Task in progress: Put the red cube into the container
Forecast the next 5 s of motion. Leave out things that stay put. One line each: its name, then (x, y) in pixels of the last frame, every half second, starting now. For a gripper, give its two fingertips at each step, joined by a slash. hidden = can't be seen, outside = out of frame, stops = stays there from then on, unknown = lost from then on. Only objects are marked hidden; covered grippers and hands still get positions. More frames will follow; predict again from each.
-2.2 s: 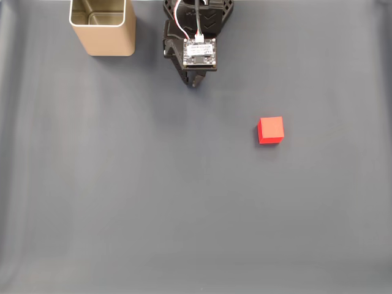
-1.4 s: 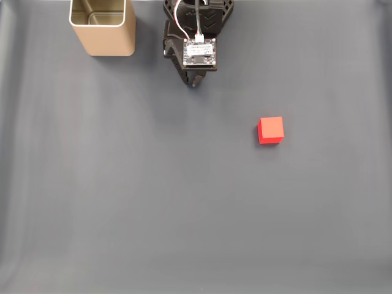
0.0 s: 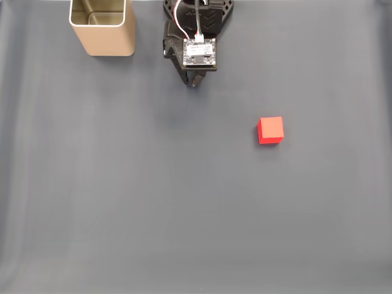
small white clip: (205, 2) (205, 2) (205, 2) hidden hidden (252, 1) (277, 24) (274, 56) (274, 75) (278, 83) (280, 83)
gripper: (190, 75)/(190, 75) (190, 75)/(190, 75) (189, 76)/(193, 76) (185, 97)/(185, 97) (186, 103)/(186, 103) (228, 95)/(232, 95) (242, 100)/(275, 100) (247, 115)/(297, 116) (250, 125)/(298, 126) (257, 131)/(305, 131) (258, 132)/(294, 132)

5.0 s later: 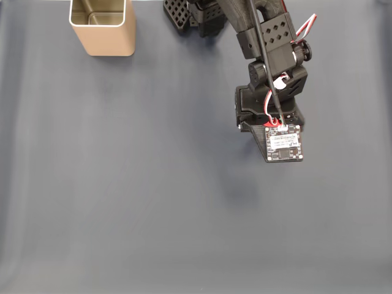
red cube: (272, 130) (269, 129) (265, 127) hidden (103, 66) (99, 25) (95, 0) (91, 0) (90, 3) (101, 10) (111, 17)
small white clip: (280, 83) (277, 83) (256, 88) (224, 124) (213, 171) stops
gripper: (258, 132)/(297, 132) (257, 132)/(271, 132) (234, 131)/(248, 132) (145, 111)/(160, 116) (92, 56)/(104, 66) outside/(95, 12) outside outside outside/(92, 6) outside/(110, 34) outside/(105, 36)

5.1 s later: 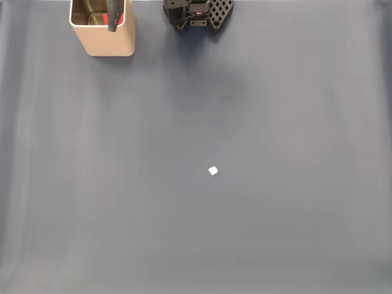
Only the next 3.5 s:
gripper: outside/(102, 36) (74, 28)/(75, 29) (161, 110)/(161, 110) (189, 112)/(189, 112) (190, 92)/(190, 92) (192, 76)/(192, 76) stops

